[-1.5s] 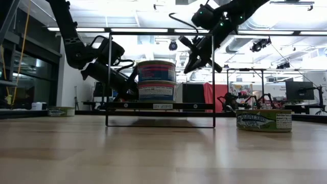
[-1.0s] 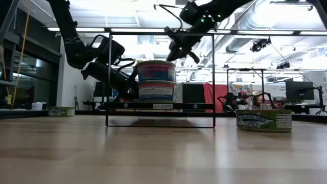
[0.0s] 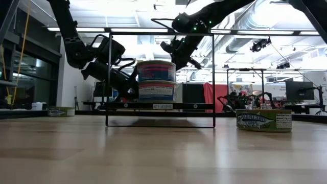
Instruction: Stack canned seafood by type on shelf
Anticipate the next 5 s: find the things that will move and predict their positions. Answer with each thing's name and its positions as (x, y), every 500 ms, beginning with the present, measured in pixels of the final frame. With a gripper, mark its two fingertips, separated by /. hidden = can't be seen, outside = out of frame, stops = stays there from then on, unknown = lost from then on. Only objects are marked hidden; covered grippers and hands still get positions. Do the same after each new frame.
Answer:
robot's left gripper: (149, 98)/(149, 98) (149, 98)/(149, 98) (151, 94)/(151, 94) (147, 81)/(147, 81) (126, 74)/(126, 74) (132, 93)/(132, 93) (132, 97)/(132, 97) (135, 97)/(135, 97) (135, 98)/(135, 98) (120, 74)/(120, 74) (120, 55)/(120, 55)
robot's right gripper: (170, 74)/(170, 74) (175, 76)/(175, 76) (177, 74)/(177, 74) (186, 63)/(186, 63) (191, 56)/(191, 56) (191, 56)/(191, 56) (191, 56)/(191, 56) (191, 56)/(191, 56) (195, 54)/(195, 54) (197, 69)/(197, 69) (184, 98)/(184, 98)

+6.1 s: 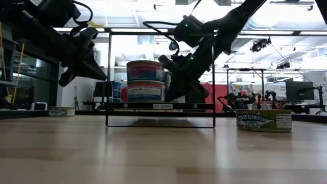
black metal shelf: (160, 82) (160, 82) (160, 82) (160, 82) (160, 82) (160, 82) (160, 82) (162, 82) (165, 82) (167, 82) (167, 82)
blue and pink salmon can: (145, 72) (145, 72) (145, 72) (145, 72) (145, 72) (145, 72) (145, 72) (147, 71) (150, 71) (152, 71) (154, 71)
blue and pink salmon can: (146, 92) (146, 92) (146, 92) (146, 92) (146, 92) (146, 92) (146, 92) (148, 92) (150, 92) (152, 92) (154, 92)
robot's left gripper: (106, 79)/(106, 79) (105, 79)/(105, 79) (105, 78)/(105, 78) (107, 75)/(107, 75) (126, 88)/(126, 88) (139, 99)/(139, 99) (140, 100)/(140, 100) (127, 94)/(127, 94) (124, 102)/(124, 102) (129, 94)/(129, 94) (130, 95)/(130, 95)
robot's right gripper: (166, 101)/(166, 101) (163, 99)/(163, 99) (161, 95)/(161, 95) (161, 93)/(161, 93) (184, 76)/(184, 76) (207, 52)/(207, 52) (208, 52)/(208, 52) (222, 59)/(222, 59) (231, 70)/(231, 70) (229, 69)/(229, 69) (225, 66)/(225, 66)

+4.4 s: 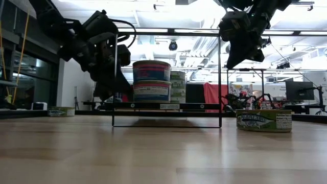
black metal shelf: (167, 82) (167, 82) (171, 82) (175, 82) (178, 82) (178, 82) (178, 82) (176, 81) stops
blue and pink salmon can: (152, 71) (152, 71) (162, 72) (172, 73) (178, 74) (178, 74) (178, 74) (169, 74) (162, 74) (170, 75) (187, 78)
blue and pink salmon can: (152, 92) (152, 92) (163, 93) (173, 93) (179, 94) (179, 94) (179, 94) (170, 93) (162, 94) (171, 94) (188, 95)
robot's left gripper: (131, 93)/(131, 93) (128, 95)/(128, 95) (142, 91)/(142, 91) (157, 84)/(157, 84) (152, 78)/(152, 78) (132, 75)/(132, 75) (124, 69)/(124, 69) (125, 70)/(125, 70) (131, 88)/(131, 88) (151, 96)/(151, 96) (174, 92)/(174, 92)
robot's right gripper: (229, 69)/(229, 69) (225, 67)/(225, 67) (222, 65)/(222, 65) (216, 61)/(216, 61) (219, 60)/(219, 60) (221, 61)/(221, 61) (210, 94)/(210, 94) (193, 91)/(193, 91) (178, 84)/(178, 84) (203, 71)/(203, 71) (214, 77)/(214, 77)

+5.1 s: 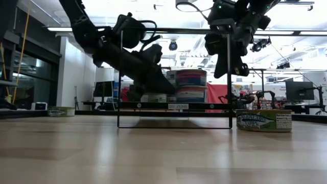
blue and pink salmon can: (191, 78) (191, 78) (189, 78) (180, 82) stops
blue and pink salmon can: (192, 95) (192, 95) (190, 95) (180, 97) stops
robot's left gripper: (175, 92)/(175, 92) (143, 56)/(143, 56) (117, 48)/(117, 48) (113, 51)/(113, 51) (112, 45)/(112, 45) (108, 38)/(108, 38) (107, 39)/(107, 39) (107, 39)/(107, 39) (106, 39)/(106, 39) (98, 14)/(98, 14) outside
robot's right gripper: (216, 78)/(216, 78) (210, 86)/(210, 86) (199, 95)/(199, 95) (191, 91)/(191, 91) (191, 89)/(191, 89) (186, 99)/(186, 99) (186, 98)/(186, 98) (186, 97)/(186, 97) (255, 88)/(255, 88) outside outside

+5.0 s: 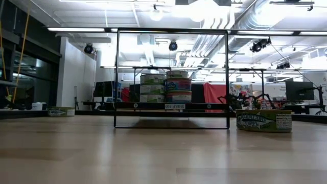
blue and pink salmon can: hidden (314, 130) (217, 123) (217, 123) (217, 123) (198, 111) (180, 100) (169, 99) (175, 99) (201, 89) (276, 30)
robot's left gripper: outside (101, 33)/(101, 33) (175, 36)/(175, 36) (197, 65)/(197, 65) (185, 91)/(185, 91) (180, 110)/(180, 110) (136, 143)/(136, 143) (27, 108)/(27, 108) (39, 96)/(39, 96) (62, 71)/(62, 71) (72, 8)/(72, 8)
robot's right gripper: outside outside (255, 78)/(255, 78) (315, 127)/(315, 127) (256, 120)/(256, 120) (245, 98)/(245, 98) (203, 38)/(203, 38) outside (233, 45)/(164, 60) (206, 87)/(170, 86) outside

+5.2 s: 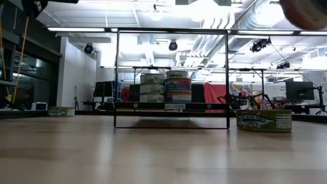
blue and pink salmon can: (306, 6) (249, 30) (193, 54) (180, 63) (178, 67) (178, 70) stops
robot's left gripper: outside outside outside outside outside outside outside (109, 26)/(109, 26) (76, 32)/(76, 32) outside outside
robot's right gripper: outside (250, 56)/(246, 57) (188, 59)/(185, 53) (182, 70)/(179, 63) (181, 73)/(177, 60) (183, 69)/(179, 60) (182, 42)/(183, 40) (240, 60)/(241, 60) (282, 75)/(282, 75) (263, 62)/(263, 62) (243, 29)/(243, 29)

